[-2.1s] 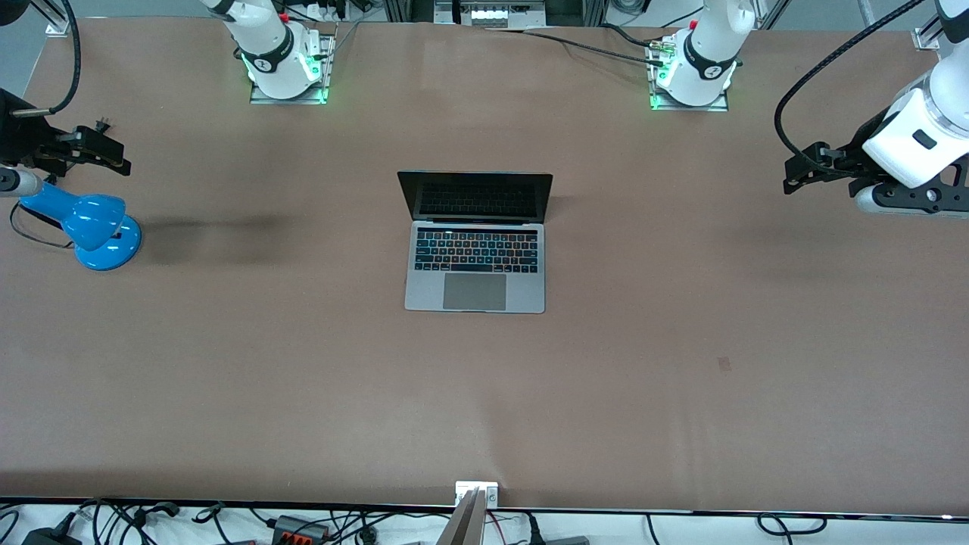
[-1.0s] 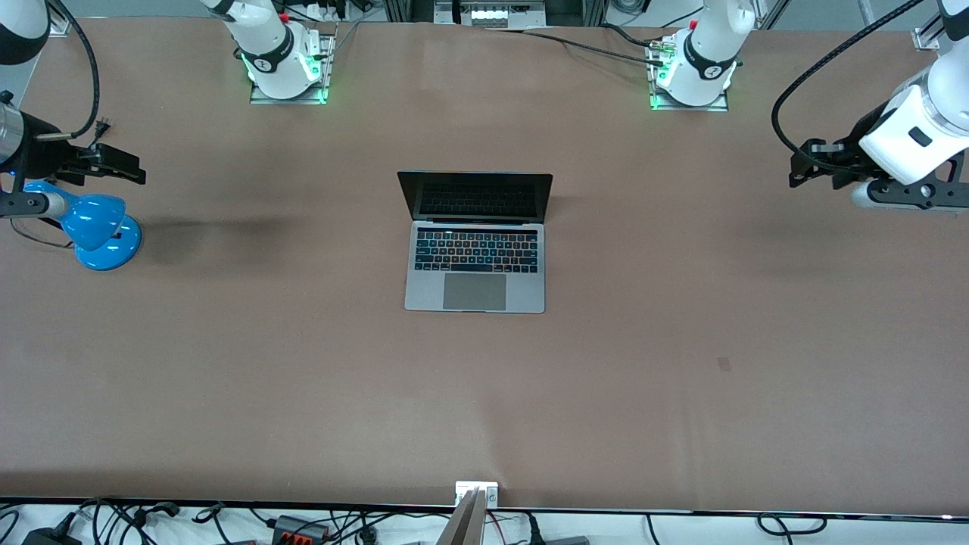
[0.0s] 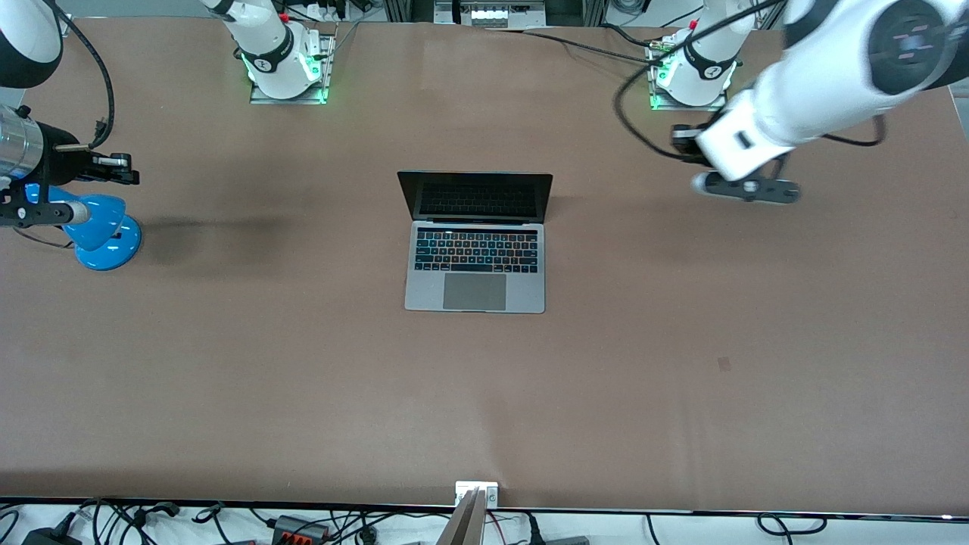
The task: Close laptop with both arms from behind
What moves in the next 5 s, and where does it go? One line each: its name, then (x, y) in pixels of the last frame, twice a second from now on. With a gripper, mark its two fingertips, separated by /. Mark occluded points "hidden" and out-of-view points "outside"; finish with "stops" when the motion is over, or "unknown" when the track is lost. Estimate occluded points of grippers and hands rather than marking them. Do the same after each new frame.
silver laptop: (475, 242) (475, 242) (475, 242) (475, 242) (475, 242) (475, 242) (475, 242) (475, 244) (475, 250) (475, 260) (475, 266)
robot's left gripper: (685, 156)/(686, 156) (623, 153)/(623, 153) (589, 152)/(589, 152) (564, 144)/(564, 144) (549, 143)/(549, 143) (549, 143)/(550, 143) (546, 149)/(546, 149) (540, 163)/(541, 163) (534, 175)/(535, 175) (531, 190)/(532, 190) (528, 208)/(529, 208)
robot's right gripper: (128, 178)/(137, 178) (146, 160)/(147, 160) (208, 168)/(208, 168) (300, 182)/(300, 182) (368, 168)/(368, 168) (385, 162)/(386, 161) (407, 163)/(407, 163) (418, 178)/(419, 178) (423, 191)/(423, 191) (420, 207)/(421, 207) (416, 224)/(417, 224)

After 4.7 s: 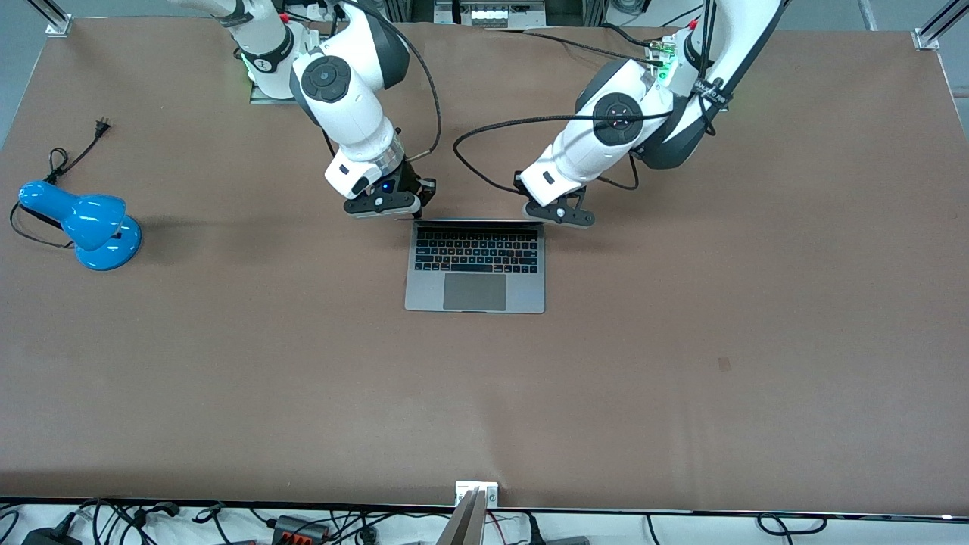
robot's left gripper: (531, 198)/(531, 198) (530, 217)/(531, 217) (531, 236)/(531, 236) (531, 254)/(531, 254) (532, 266)/(532, 266) (536, 275)/(536, 275) (534, 278)/(535, 278) (538, 286)/(538, 286) (576, 288)/(576, 288) (650, 275)/(651, 275) (707, 258)/(715, 258)
robot's right gripper: (417, 215)/(418, 215) (416, 236)/(417, 236) (421, 261)/(421, 261) (422, 275)/(422, 275) (421, 287)/(421, 287) (421, 289)/(421, 289) (421, 289)/(421, 289) (421, 288)/(421, 288) (414, 274)/(415, 274) (350, 227)/(352, 227) (230, 176)/(270, 173)

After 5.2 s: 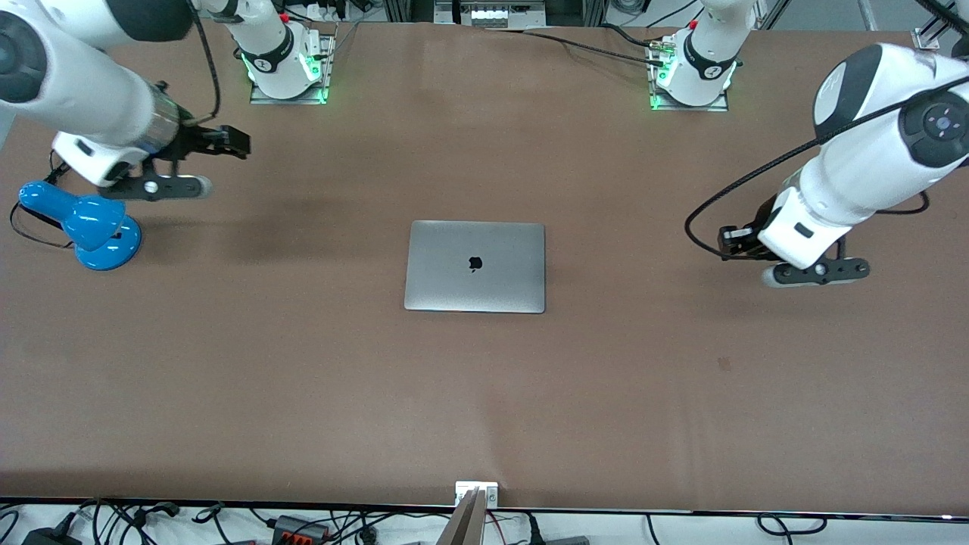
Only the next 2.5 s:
robot's left gripper: (723, 255)/(744, 254) (773, 214)/(830, 208) (793, 196)/(856, 195) (798, 195)/(859, 193) (809, 197)/(871, 195) (809, 197)/(870, 196)
robot's right gripper: (188, 156)/(241, 155) (128, 170)/(185, 171) (72, 163)/(134, 165) (62, 152)/(122, 157) (68, 158)/(127, 162) (69, 161)/(128, 165)

